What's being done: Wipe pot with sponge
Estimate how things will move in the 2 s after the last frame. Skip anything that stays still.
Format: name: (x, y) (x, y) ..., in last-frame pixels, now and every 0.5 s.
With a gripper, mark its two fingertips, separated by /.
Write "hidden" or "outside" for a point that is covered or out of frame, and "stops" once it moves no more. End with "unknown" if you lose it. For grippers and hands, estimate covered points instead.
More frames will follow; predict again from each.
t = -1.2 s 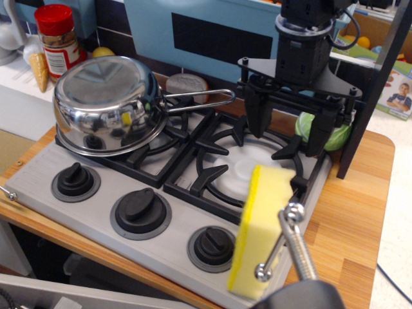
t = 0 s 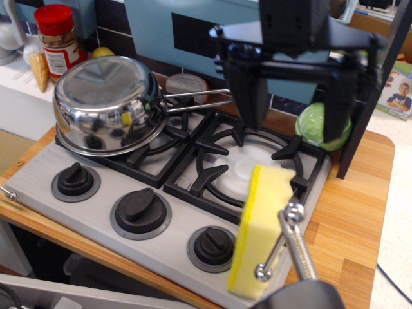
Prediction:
yellow sponge: (261, 232) (261, 232) (261, 232) (232, 177) (183, 85)
black robot gripper: (254, 128)/(333, 141) (245, 168)/(320, 184) (239, 198)/(301, 213) (208, 142)/(261, 155) (150, 40)/(203, 53)

